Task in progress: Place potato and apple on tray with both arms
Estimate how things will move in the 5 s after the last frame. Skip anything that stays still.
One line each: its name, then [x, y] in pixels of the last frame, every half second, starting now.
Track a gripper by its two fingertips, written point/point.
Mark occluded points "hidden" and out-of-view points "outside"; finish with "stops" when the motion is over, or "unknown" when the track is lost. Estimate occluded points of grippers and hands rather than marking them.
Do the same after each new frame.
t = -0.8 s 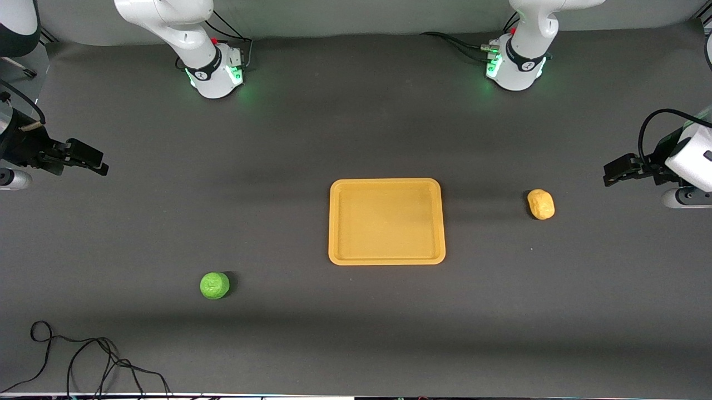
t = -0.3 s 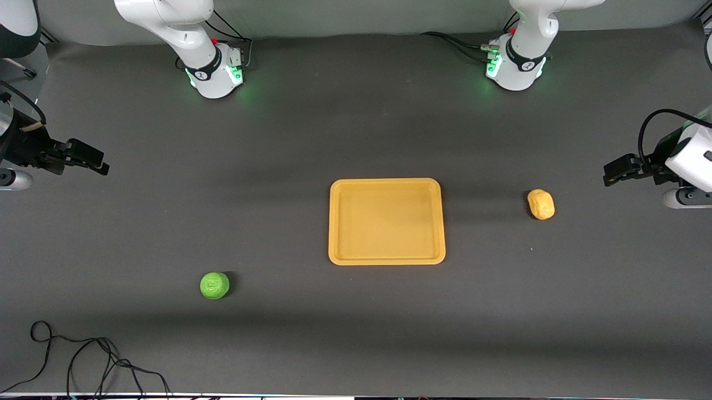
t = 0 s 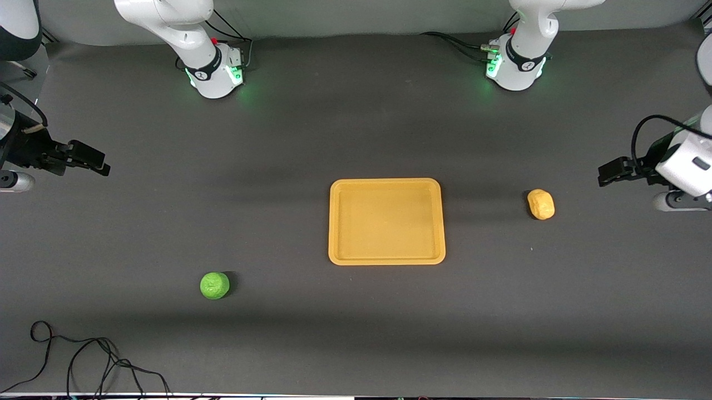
yellow potato: [541, 204] [541, 204] [541, 204] [541, 204] [543, 207] [493, 208] hidden hidden hidden [426, 218] [426, 218]
green apple: [215, 286] [215, 286] [215, 286] [215, 286] [215, 286] [215, 286] [215, 286] [210, 286] [204, 287] [180, 251] [251, 223]
robot's left gripper: [602, 183]/[647, 181] [570, 186]/[607, 185] [535, 193]/[566, 192] [520, 201]/[547, 201] [531, 207]/[547, 207] [487, 208]/[504, 207] [430, 215]/[447, 212] [421, 216]/[437, 213] [414, 216]/[435, 213] [418, 220]/[446, 215] [479, 219]/[515, 212]
robot's right gripper: [66, 171]/[107, 172] [67, 172]/[107, 172] [68, 172]/[109, 173] [100, 193]/[141, 190] [129, 246]/[169, 241] [145, 272]/[182, 268] [188, 292]/[219, 290] [202, 287]/[231, 285] [194, 288]/[216, 286] [152, 246]/[179, 243] [232, 223]/[259, 222]

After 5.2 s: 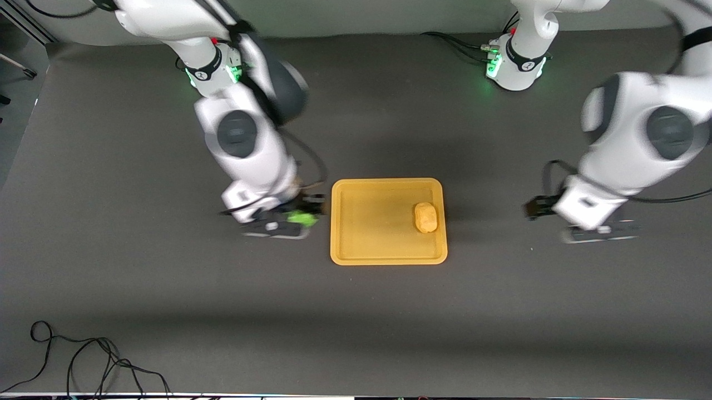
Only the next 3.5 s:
green apple: [301, 214] hidden hidden hidden hidden [378, 224] stops
robot's left gripper: [533, 217]/[572, 212] [595, 191]/[637, 191] [597, 190]/[641, 190] [599, 182]/[643, 182] [605, 172]/[650, 173] stops
robot's right gripper: [289, 213]/[316, 215] [359, 209]/[384, 211] [369, 224]/[391, 226] [364, 226]/[393, 229] [327, 205]/[364, 212] [203, 209]/[246, 212] [88, 186]/[132, 185] [47, 184]/[91, 182]

